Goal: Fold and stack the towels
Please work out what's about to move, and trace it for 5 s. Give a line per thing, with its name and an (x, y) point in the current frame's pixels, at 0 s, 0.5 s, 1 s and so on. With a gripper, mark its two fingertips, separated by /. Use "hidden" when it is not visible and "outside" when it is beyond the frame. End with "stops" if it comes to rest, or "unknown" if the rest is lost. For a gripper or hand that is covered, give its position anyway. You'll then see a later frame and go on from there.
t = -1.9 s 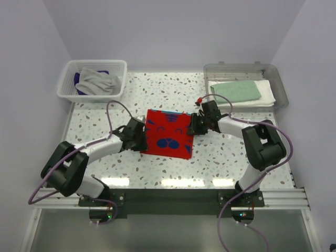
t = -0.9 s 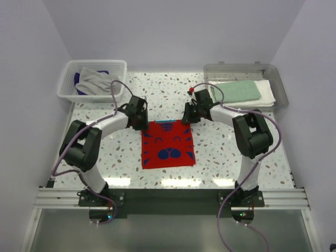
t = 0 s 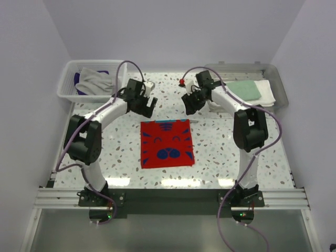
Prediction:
red and teal tiger towel: (167, 144) (167, 144) (167, 144) (167, 144) (168, 143) (169, 137) (171, 132) (173, 129) (174, 131) (176, 134) (178, 136)
robot's left gripper: (137, 109)/(151, 115) (142, 112)/(152, 120) (143, 116)/(151, 123) (143, 118)/(149, 123) (142, 121)/(147, 124) (143, 122)/(143, 123) (144, 118)/(144, 118) (143, 111)/(143, 111) (146, 119)/(146, 119) (150, 128)/(150, 128) (151, 137)/(151, 137)
robot's right gripper: (187, 114)/(191, 110) (186, 120)/(189, 115) (185, 122)/(188, 118) (186, 121)/(186, 121) (186, 121)/(186, 121) (186, 121)/(186, 121) (187, 111)/(187, 111) (189, 100)/(189, 100) (193, 106)/(193, 106) (197, 113)/(197, 113) (198, 118)/(198, 118)

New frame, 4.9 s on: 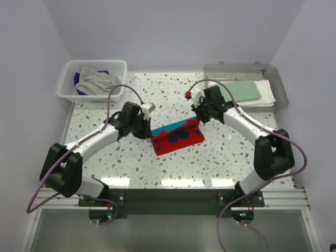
red and teal tiger towel: (177, 136) (178, 138) (178, 139) (178, 140) (177, 140) (173, 139) (172, 139) (171, 140) (166, 138) (162, 136) (161, 136)
robot's left gripper: (151, 136)/(151, 136) (153, 145)/(153, 145) (154, 151)/(154, 151) (150, 154)/(158, 157) (159, 151)/(163, 152) (153, 154)/(153, 154) (138, 140)/(147, 140) (148, 146)/(153, 146) (139, 137)/(152, 138) (170, 137)/(183, 148) (176, 146)/(184, 156)
robot's right gripper: (198, 117)/(198, 117) (199, 126)/(199, 126) (200, 131)/(200, 131) (199, 134)/(204, 130) (191, 135)/(196, 134) (190, 143)/(195, 142) (181, 130)/(186, 130) (192, 132)/(195, 133) (198, 134)/(201, 134) (204, 132)/(220, 134) (205, 140)/(221, 142)

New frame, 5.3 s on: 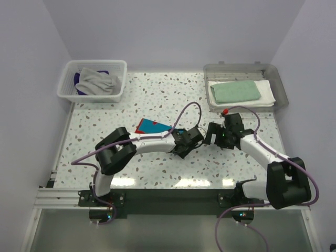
red and teal tiger towel: (161, 136) (161, 136) (162, 136) (163, 136) (165, 136) (168, 137) (171, 129) (188, 104) (211, 88) (223, 87) (230, 88)
robot's left gripper: (177, 148)/(182, 153) (178, 149)/(179, 150) (180, 149)/(180, 149) (179, 148)/(179, 148) (180, 145)/(181, 145) (174, 144)/(184, 148) (155, 120)/(172, 123) (121, 125)/(138, 125) (118, 129)/(136, 129) (118, 131)/(135, 132) (118, 132)/(135, 132)
robot's right gripper: (204, 142)/(219, 145) (197, 135)/(209, 143) (181, 132)/(190, 142) (181, 132)/(188, 144) (176, 135)/(182, 145) (181, 144)/(181, 145) (190, 130)/(190, 130) (198, 90)/(198, 90) (228, 83)/(229, 82) (241, 81)/(241, 81) (245, 78)/(246, 78)

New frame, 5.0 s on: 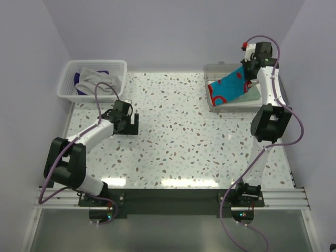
gray panda towel: (97, 82) (97, 82) (97, 82) (97, 82) (97, 82) (98, 82) (98, 82) (101, 83) (108, 70) (132, 82) (153, 108)
robot's left gripper: (118, 132)/(135, 132) (118, 132)/(135, 132) (119, 128)/(136, 129) (111, 117)/(129, 117) (100, 114)/(120, 111) (98, 86)/(116, 81) (91, 90)/(104, 84) (96, 79)/(96, 79) (99, 49)/(100, 49) (137, 36)/(137, 36) (134, 121)/(139, 121)
robot's right gripper: (246, 79)/(246, 78) (249, 85)/(252, 84) (248, 86)/(265, 86) (252, 75)/(272, 82) (239, 110)/(259, 114) (221, 123)/(240, 121) (216, 124)/(234, 121) (213, 124)/(231, 120) (212, 124)/(230, 120) (213, 119)/(231, 115) (205, 121)/(220, 117)

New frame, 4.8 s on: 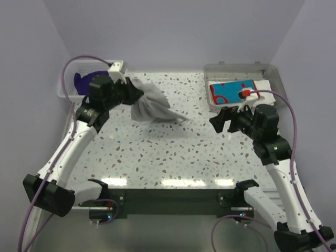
gray panda towel: (153, 104) (155, 115) (157, 127) (158, 134) (162, 133) (164, 132) (164, 132) (163, 131) (162, 121) (167, 86) (172, 98)
robot's left gripper: (142, 91)/(143, 91) (121, 127)/(137, 126) (144, 112)/(158, 114) (149, 107)/(162, 110) (151, 105)/(163, 110) (158, 105)/(166, 108) (161, 105)/(168, 107) (166, 109)/(166, 109) (157, 96)/(157, 96) (144, 55)/(144, 55) (134, 64)/(134, 64)
robot's right gripper: (210, 119)/(227, 114) (189, 134)/(201, 130) (182, 143)/(191, 140) (184, 143)/(188, 142) (197, 132)/(197, 132) (195, 128)/(195, 128) (195, 128)/(195, 128) (195, 128)/(195, 128) (190, 106)/(190, 106) (200, 67)/(200, 67) (216, 70)/(216, 70)

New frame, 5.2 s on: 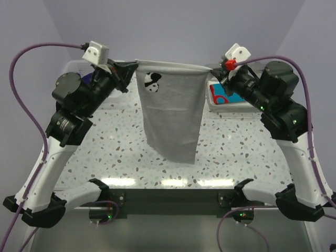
gray panda towel: (172, 109) (170, 121) (170, 116) (169, 123) (169, 130) (170, 131) (170, 133) (171, 135) stops
robot's left gripper: (136, 62)/(136, 62) (141, 73)/(141, 73) (146, 81)/(146, 81) (144, 95)/(144, 95) (141, 114)/(141, 114) (144, 117)/(144, 117) (143, 127)/(143, 127) (144, 140)/(144, 140) (136, 149)/(146, 149) (140, 151)/(151, 151) (146, 155)/(151, 154)
robot's right gripper: (214, 69)/(214, 69) (192, 71)/(192, 71) (191, 78)/(191, 78) (193, 98)/(193, 98) (192, 118)/(192, 118) (195, 109)/(195, 109) (194, 127)/(194, 127) (194, 137)/(194, 137) (198, 154)/(202, 150) (195, 145)/(201, 142) (196, 148)/(203, 147)

